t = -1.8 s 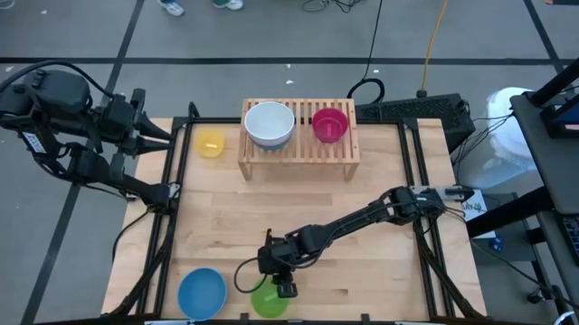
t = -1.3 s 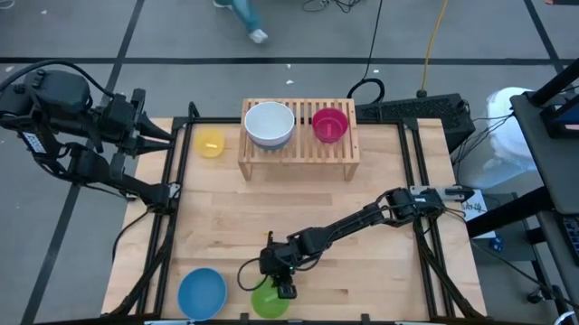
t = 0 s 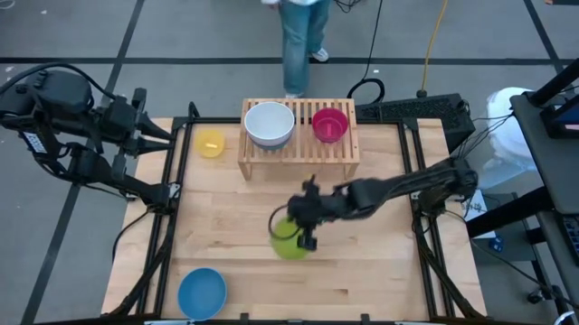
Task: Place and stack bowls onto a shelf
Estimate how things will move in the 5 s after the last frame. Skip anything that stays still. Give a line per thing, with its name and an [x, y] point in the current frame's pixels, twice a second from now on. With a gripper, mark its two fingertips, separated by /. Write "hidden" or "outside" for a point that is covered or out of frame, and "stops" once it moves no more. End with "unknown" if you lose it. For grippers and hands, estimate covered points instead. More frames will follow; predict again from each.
green translucent bowl: [291, 238] [310, 186] [329, 134] [337, 114] [335, 116] [334, 118] [332, 124] [331, 128] stops
robot's left gripper: [179, 141]/[178, 148] [191, 143]/[189, 150] [207, 140]/[206, 147] [208, 135]/[208, 142] [208, 135]/[208, 141] [208, 135]/[208, 141] [208, 135]/[208, 141] [208, 135]/[208, 141] [216, 167]/[215, 173] [199, 229]/[198, 234] [196, 249]/[196, 251]
robot's right gripper: [287, 221]/[287, 221] [313, 158]/[313, 158] [329, 119]/[329, 119] [339, 100]/[339, 100] [336, 105]/[336, 105] [333, 108]/[333, 108] [331, 116]/[332, 113] [329, 109]/[329, 101] [351, 94]/[354, 85] [364, 91]/[367, 82] [364, 91]/[367, 82]

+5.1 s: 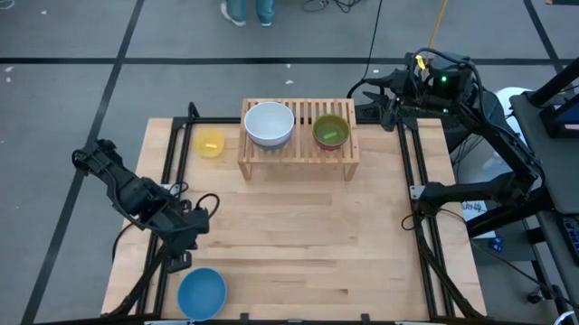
blue bowl: [202, 293] [202, 293] [202, 293] [202, 293] [202, 295] [202, 297] [203, 298] [203, 299] [206, 277] [216, 211] [233, 160]
robot's left gripper: [196, 249]/[196, 249] [200, 253]/[200, 257] [194, 268]/[194, 272] [194, 271]/[195, 275] [196, 271]/[197, 275] [201, 269]/[201, 273] [204, 272]/[204, 276] [202, 279]/[202, 280] [207, 269]/[207, 269] [207, 196]/[207, 196] [226, 146]/[226, 146]

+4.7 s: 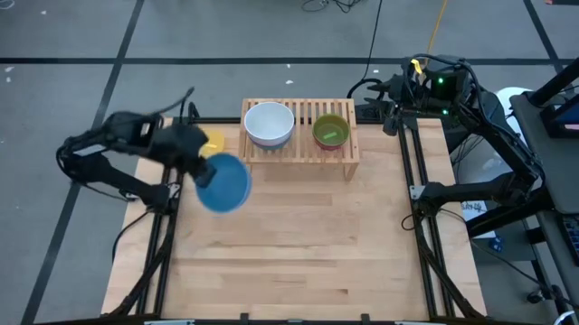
blue bowl: [223, 182] [240, 145] [257, 108] [262, 109] [263, 117] [260, 122] [262, 122] [264, 118] stops
robot's left gripper: [213, 172]/[213, 172] [235, 127]/[235, 127] [244, 104]/[245, 104] [253, 106]/[253, 106] [251, 110]/[251, 110] [248, 119]/[249, 119] [249, 118]/[251, 119] [252, 108]/[253, 109] [252, 108]/[254, 109] [253, 110]/[255, 110] [253, 116]/[255, 117]

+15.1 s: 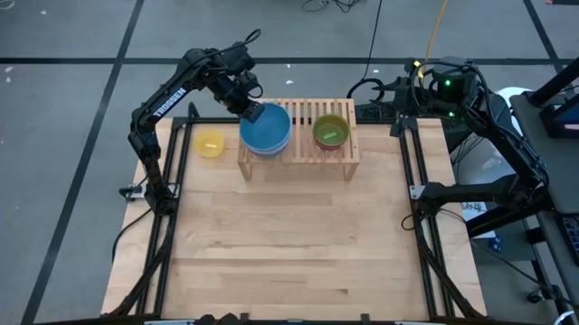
robot's left gripper: [253, 118]/[254, 119] [252, 117]/[253, 118] [253, 116]/[255, 117] [252, 114]/[256, 117] [247, 109]/[251, 111] [227, 103]/[230, 108] [221, 118]/[224, 123] [230, 167]/[232, 173] [255, 163]/[257, 169] [256, 146]/[258, 151] [230, 154]/[232, 160]

